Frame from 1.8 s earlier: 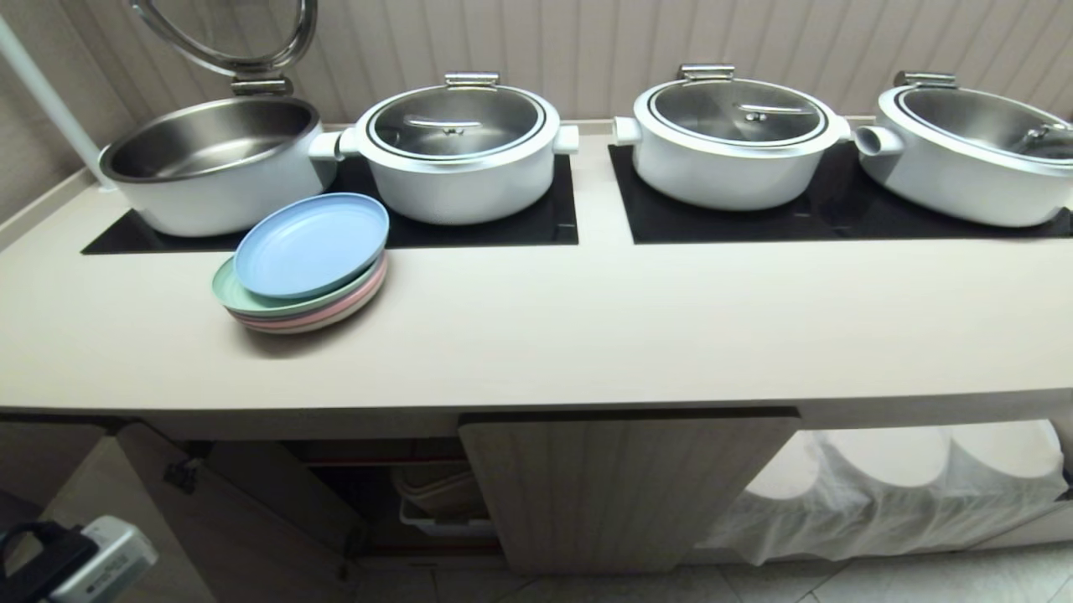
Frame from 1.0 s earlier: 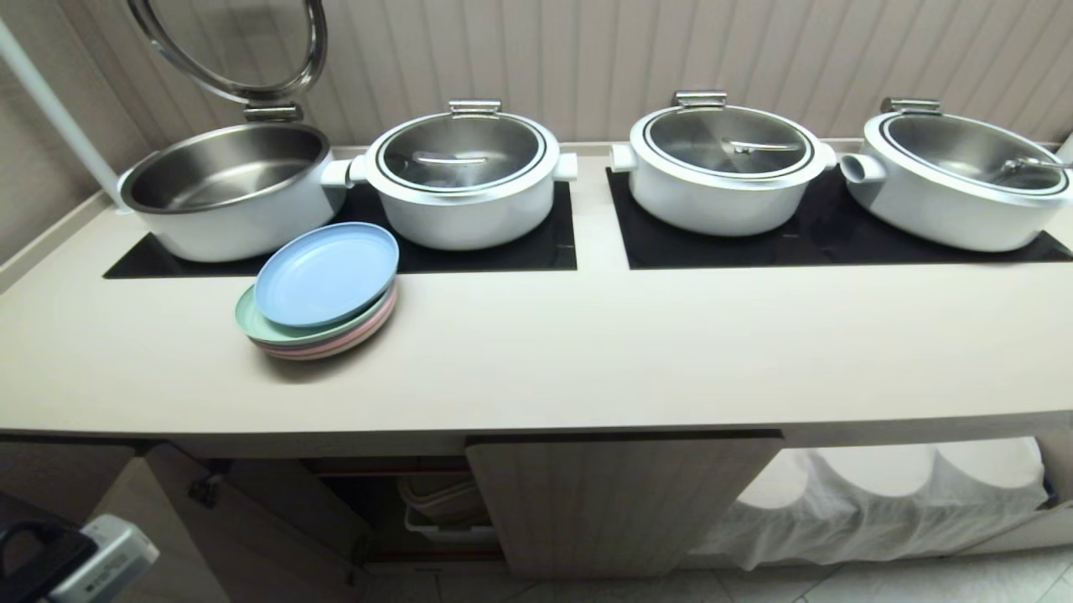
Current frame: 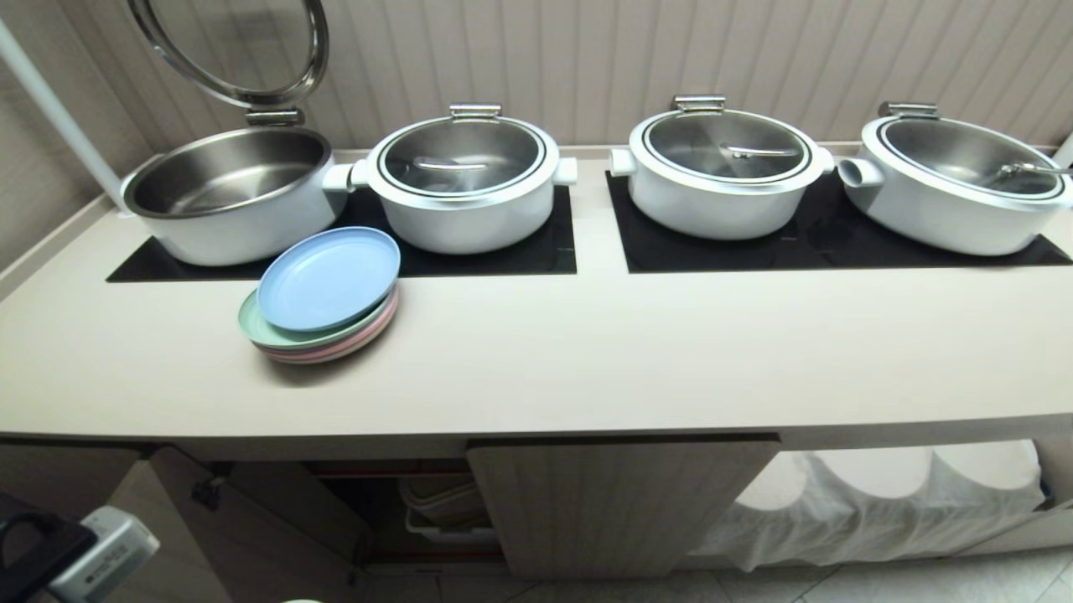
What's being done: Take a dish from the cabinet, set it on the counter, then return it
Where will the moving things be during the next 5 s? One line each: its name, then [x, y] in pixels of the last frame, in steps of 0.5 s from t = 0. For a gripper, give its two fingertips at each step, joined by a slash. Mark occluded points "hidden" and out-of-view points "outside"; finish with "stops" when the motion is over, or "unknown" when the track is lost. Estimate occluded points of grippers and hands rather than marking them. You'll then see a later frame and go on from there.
white bowl: [302, 601] [300, 601] [298, 601] [296, 601] [294, 601] [297, 601] [296, 601] [301, 597] [310, 589] [337, 545] [383, 461]
robot's left gripper: outside outside outside outside outside outside outside outside outside [288, 510]/[293, 511] [327, 405]/[332, 406]

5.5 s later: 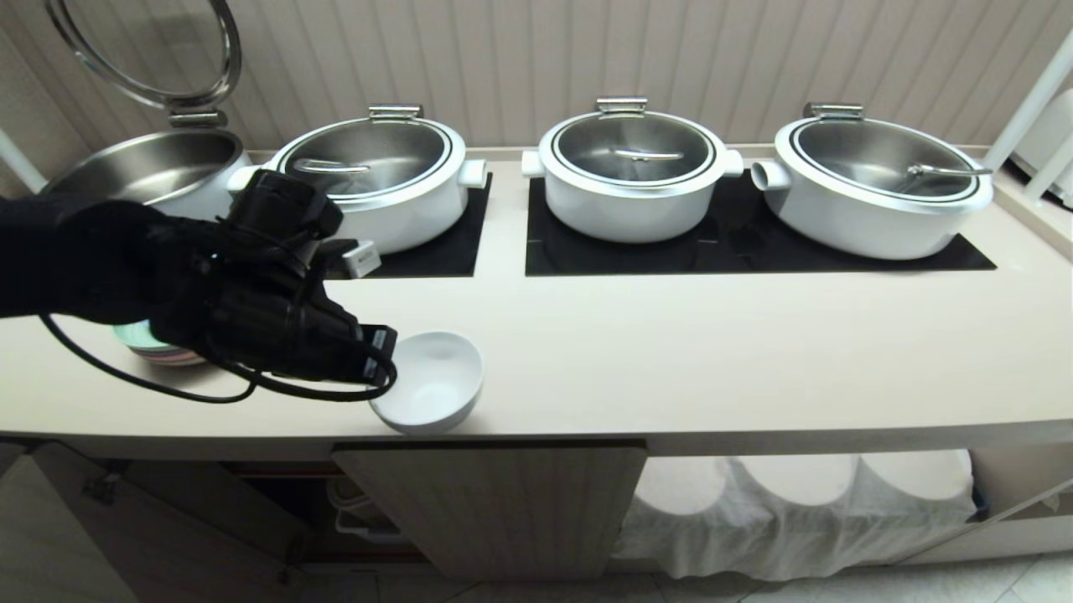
white bowl: [426, 382] [451, 354] [460, 353] stops
robot's left gripper: [377, 369]/[381, 369] [406, 346]/[409, 346] [417, 347]/[420, 347] [419, 350]/[429, 350] [403, 348]/[451, 348] [392, 335]/[456, 334] [379, 326]/[452, 318] [364, 345]/[423, 338] [352, 371]/[355, 371] [294, 381]/[297, 381] [194, 382]/[197, 382]

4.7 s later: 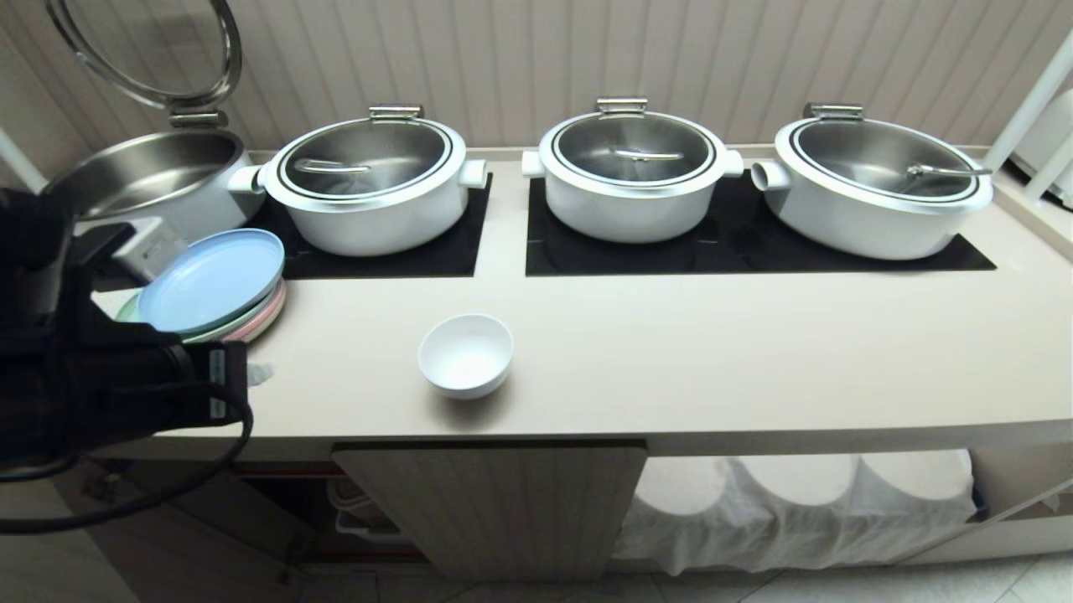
robot's left gripper: [255, 365]/[258, 365] [131, 414]/[135, 414] [10, 521]/[14, 521] outside outside outside outside outside outside outside outside

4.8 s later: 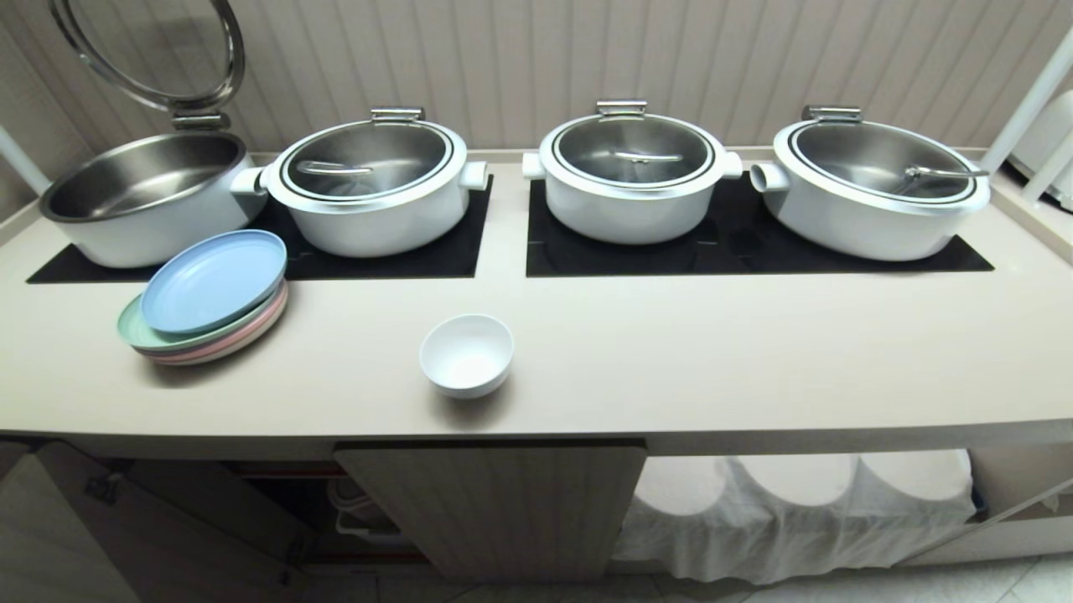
robot's left gripper: outside outside [168, 341]/[170, 341] [296, 331]/[298, 331] [351, 330]/[353, 330] [393, 341]/[395, 341] [384, 343]/[426, 340] [374, 340]/[440, 337] [374, 350]/[446, 349] [395, 357]/[466, 357] [401, 361]/[472, 362]

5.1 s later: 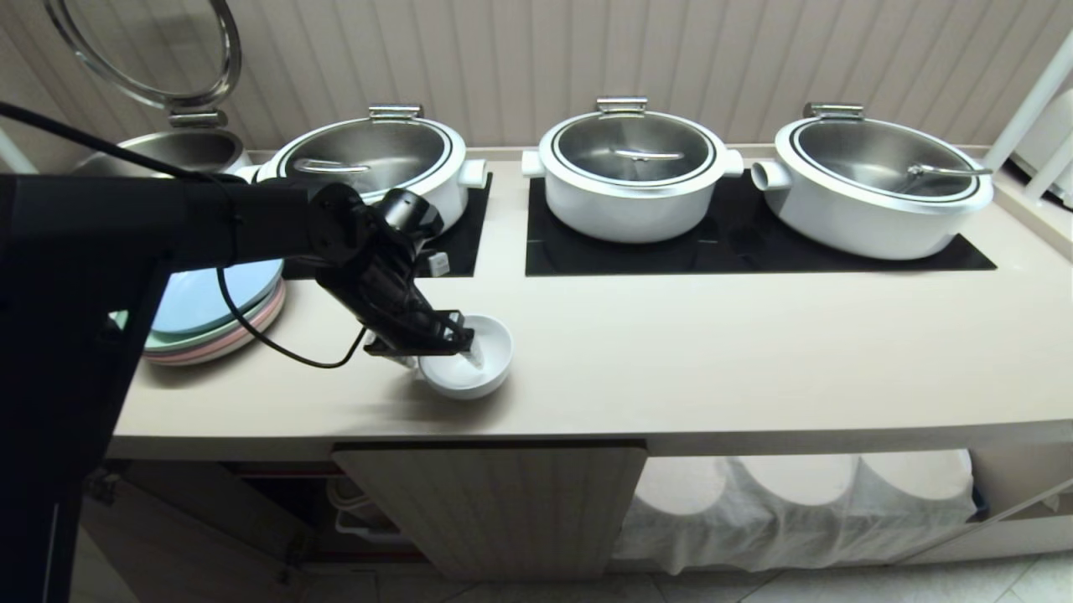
white bowl: [466, 357] [466, 357] [470, 356] [478, 356] [470, 360] [454, 372] [437, 384] [416, 401] [388, 430] [356, 469] [309, 546]
robot's left gripper: [401, 361]/[471, 363] [402, 363]/[472, 365] [413, 364]/[460, 365] [432, 362]/[440, 362] [429, 362]/[437, 362] [417, 363]/[426, 361] [390, 391]/[400, 388] [371, 399]/[381, 396] [343, 414]/[355, 411] [306, 476]/[318, 473] [253, 565]/[267, 562]

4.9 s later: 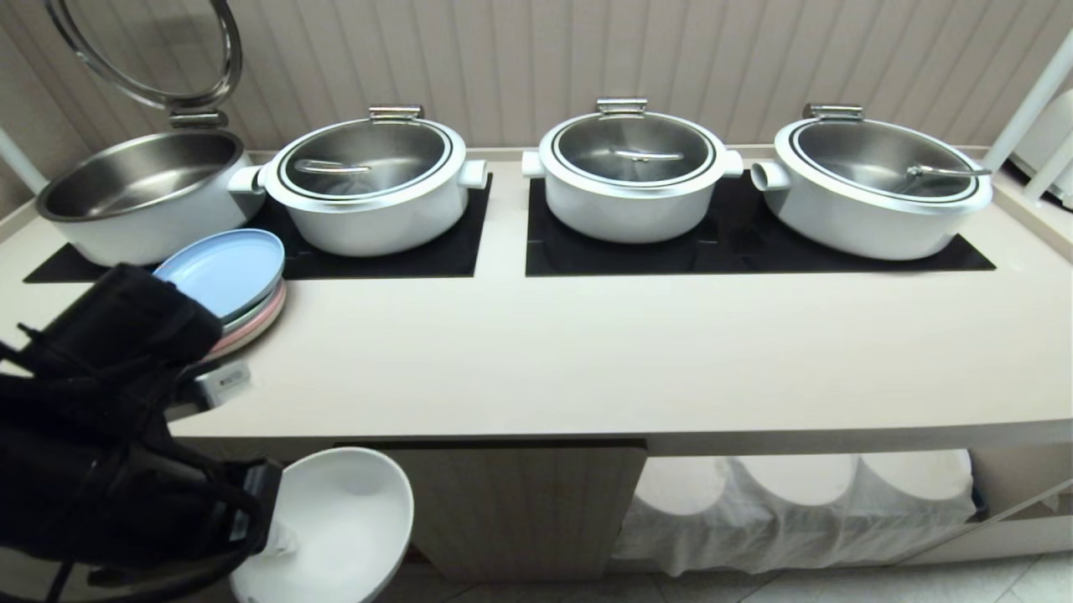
white bowl: [320, 531] [279, 589] [263, 600] [264, 599] [271, 596] [273, 596] [276, 596] [277, 596] [280, 596] [285, 596] [290, 596]
robot's left gripper: [271, 536]/[285, 533] outside outside outside outside outside outside outside outside stops

